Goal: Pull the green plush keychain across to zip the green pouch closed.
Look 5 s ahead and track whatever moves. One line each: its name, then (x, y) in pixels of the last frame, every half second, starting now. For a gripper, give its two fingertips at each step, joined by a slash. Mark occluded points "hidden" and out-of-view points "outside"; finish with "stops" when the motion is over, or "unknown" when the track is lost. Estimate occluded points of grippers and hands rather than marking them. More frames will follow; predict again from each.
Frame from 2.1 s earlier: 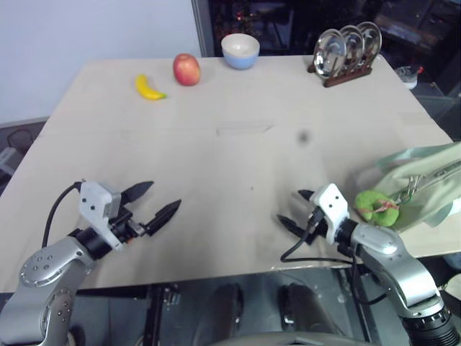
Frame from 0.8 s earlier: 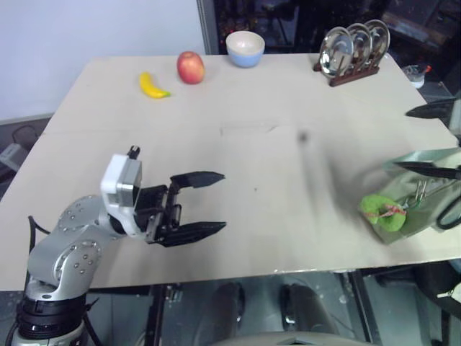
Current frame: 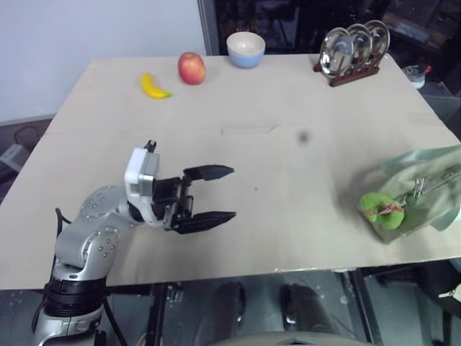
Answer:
green zippered pouch: (424, 193) (424, 194) (398, 179) (338, 146) (288, 134) (238, 123) (227, 124) (221, 123) (219, 123) (212, 124) (210, 126)
green plush keychain: (382, 211) (381, 210) (348, 182) (272, 128) (224, 134) (177, 140) (165, 137) (157, 134) (164, 103) (180, 92) (183, 99)
left gripper: (234, 169)/(236, 213) (235, 168)/(237, 212) (234, 165)/(239, 208) (223, 162)/(233, 201) (179, 166)/(201, 196) (135, 170)/(169, 190) (124, 144)/(157, 157) (143, 128)/(162, 139) (159, 99)/(160, 106) (157, 92)/(164, 106) (147, 122)/(159, 134)
right gripper: outside outside outside (353, 126)/(360, 116) (298, 130)/(302, 122) (242, 135)/(244, 128) (226, 124)/(226, 117) (218, 115)/(217, 108) (215, 114)/(214, 108) (210, 115)/(208, 108) (207, 116)/(205, 110)

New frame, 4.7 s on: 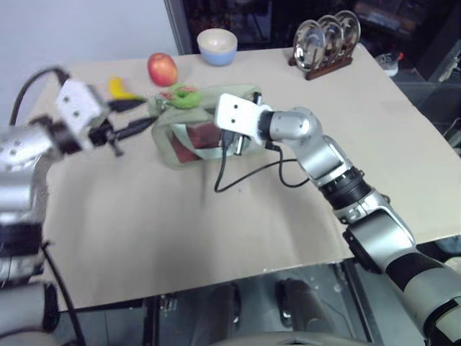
green plush keychain: (183, 97) (182, 100) (181, 100) (181, 100) (181, 99) (181, 98) (180, 99) (178, 99) (181, 95) (223, 59) (273, 83)
left gripper: (146, 100)/(158, 117) (147, 137)/(160, 145) (149, 139)/(162, 146) (150, 138)/(164, 146) (155, 137)/(164, 142) (158, 137)/(163, 139) (157, 139)/(163, 141) (157, 139)/(163, 141) (157, 139)/(162, 141) (149, 140)/(155, 141) (147, 138)/(153, 138)
right gripper: (207, 115)/(205, 109) (207, 117)/(206, 110) (224, 144)/(230, 116) (240, 178)/(251, 136) (199, 141)/(213, 107) (169, 117)/(180, 91) (172, 105)/(179, 90) (171, 105)/(176, 94) (178, 102)/(181, 95) (221, 69)/(224, 64) (271, 92)/(273, 88)

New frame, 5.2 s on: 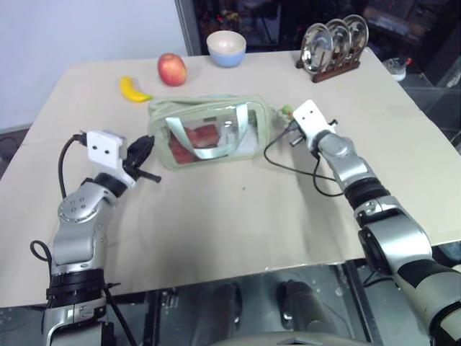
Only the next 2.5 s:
green plush keychain: (289, 114) (290, 115) (287, 129) (278, 136) stops
left gripper: (148, 136)/(154, 136) (148, 136)/(153, 137) (145, 136)/(151, 137) (143, 139)/(152, 141) (144, 142)/(165, 149) (143, 180)/(166, 188)
right gripper: (287, 121)/(290, 118) (287, 123)/(290, 119) (286, 137)/(289, 133) (279, 142)/(284, 136) (284, 144)/(303, 125) (310, 185)/(330, 161)

